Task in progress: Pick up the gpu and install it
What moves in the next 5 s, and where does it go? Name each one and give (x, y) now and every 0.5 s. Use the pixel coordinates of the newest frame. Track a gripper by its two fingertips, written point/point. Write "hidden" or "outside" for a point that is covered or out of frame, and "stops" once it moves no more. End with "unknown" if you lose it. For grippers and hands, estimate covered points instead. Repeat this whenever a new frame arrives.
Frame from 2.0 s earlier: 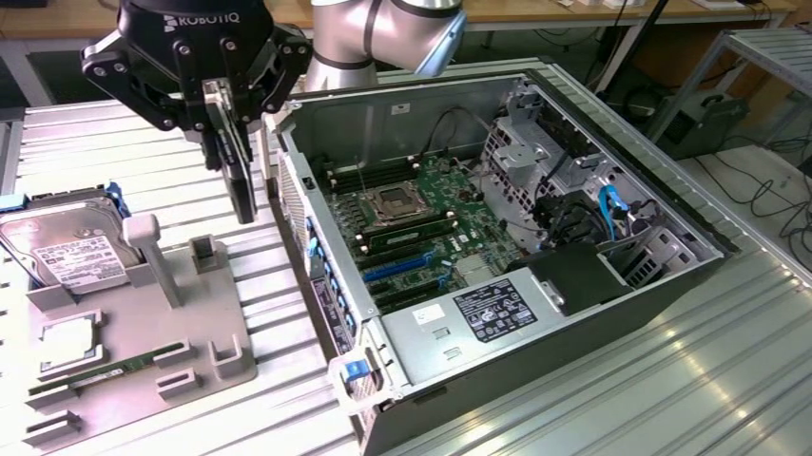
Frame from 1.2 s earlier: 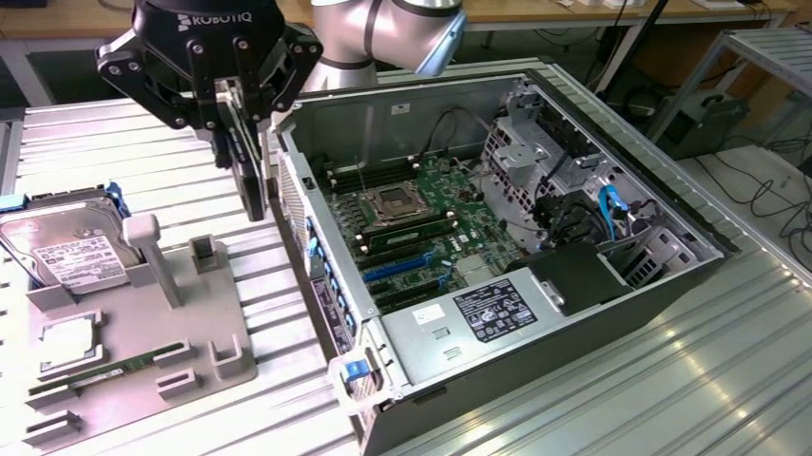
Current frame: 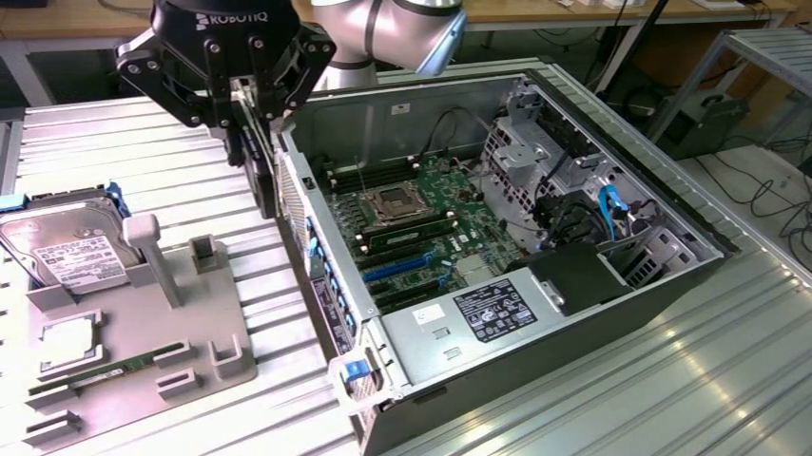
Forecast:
graphics card with black fan: (258, 147) (263, 146) (268, 145) (273, 145) (279, 143) (284, 142) (293, 141) (304, 139) (312, 138) (319, 137) (326, 136)
gripper: (263, 156)/(240, 160) (268, 155)/(245, 159) (273, 154)/(251, 159) (278, 153)/(256, 158) (283, 152)/(262, 157) (287, 152)/(266, 156) (293, 151)/(271, 155) (307, 148)/(286, 153) (314, 148)/(293, 152) (319, 147)/(299, 151) (326, 146)/(306, 150)

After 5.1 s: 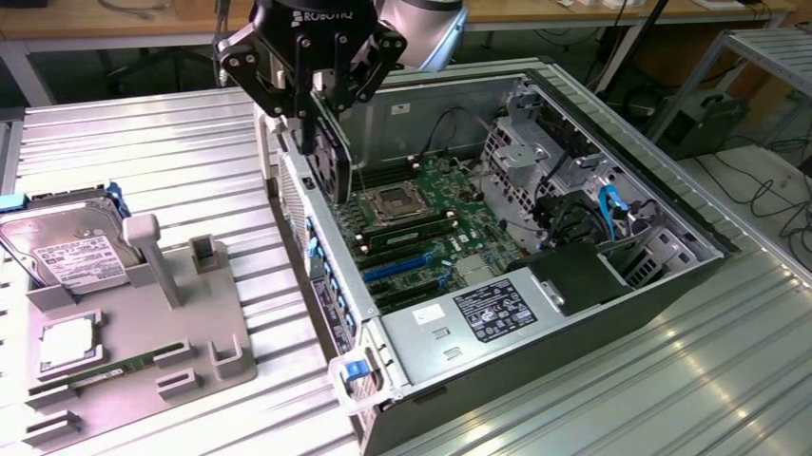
graphics card with black fan: (327, 136) (332, 135) (337, 134) (344, 133) (352, 131) (359, 130) (365, 130) (372, 128) (379, 127) (386, 126) (393, 125)
gripper: (328, 146)/(308, 150) (333, 145)/(313, 149) (338, 144)/(318, 148) (344, 143)/(325, 147) (351, 142)/(332, 146) (359, 141)/(340, 145) (365, 140)/(346, 144) (371, 139)/(353, 143) (378, 138)/(360, 142) (383, 137)/(366, 141) (389, 136)/(371, 140)

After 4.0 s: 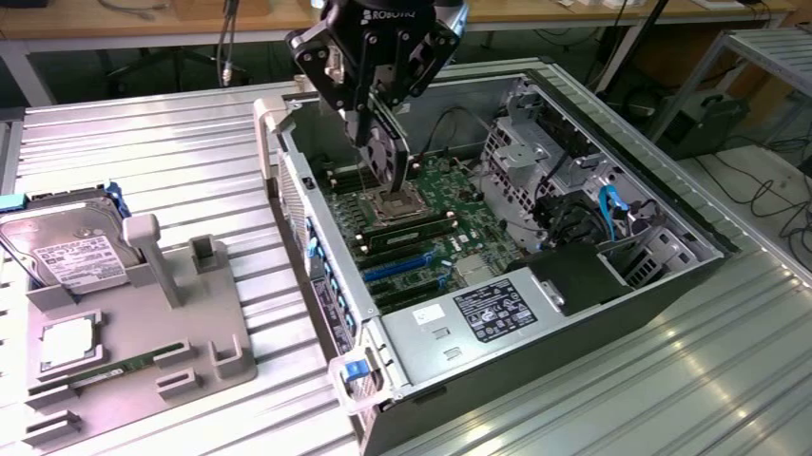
graphics card with black fan: (379, 127) (386, 126) (393, 125) (399, 124) (406, 123) (412, 122) (417, 121) (423, 121) (430, 119) (438, 117) (445, 117)
gripper: (378, 138)/(360, 142) (383, 137)/(366, 141) (389, 136)/(371, 140) (397, 135)/(380, 139) (405, 134)/(388, 137) (411, 133)/(395, 136) (417, 132)/(401, 135) (423, 131)/(407, 134) (430, 130)/(414, 133) (438, 128)/(422, 132) (444, 127)/(429, 131)

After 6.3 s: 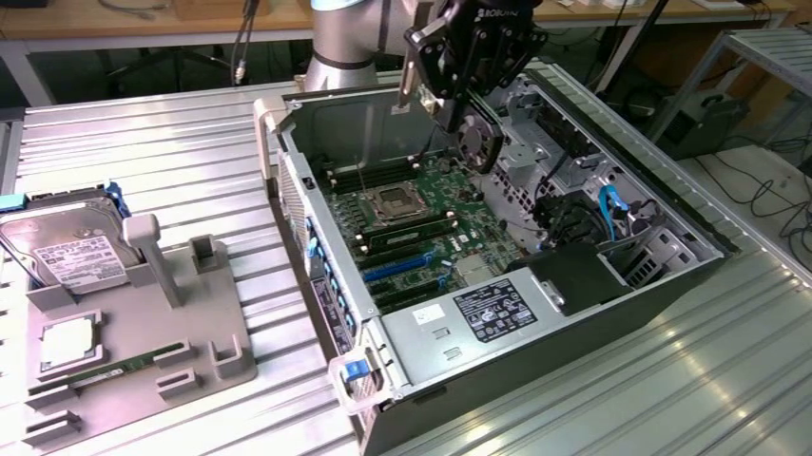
graphics card with black fan: (463, 113) (472, 112) (481, 110) (489, 108) stops
gripper: (463, 125)/(448, 128) (471, 124)/(456, 127) (481, 123)/(466, 126) (490, 122)/(475, 124) (496, 121)/(482, 123) stops

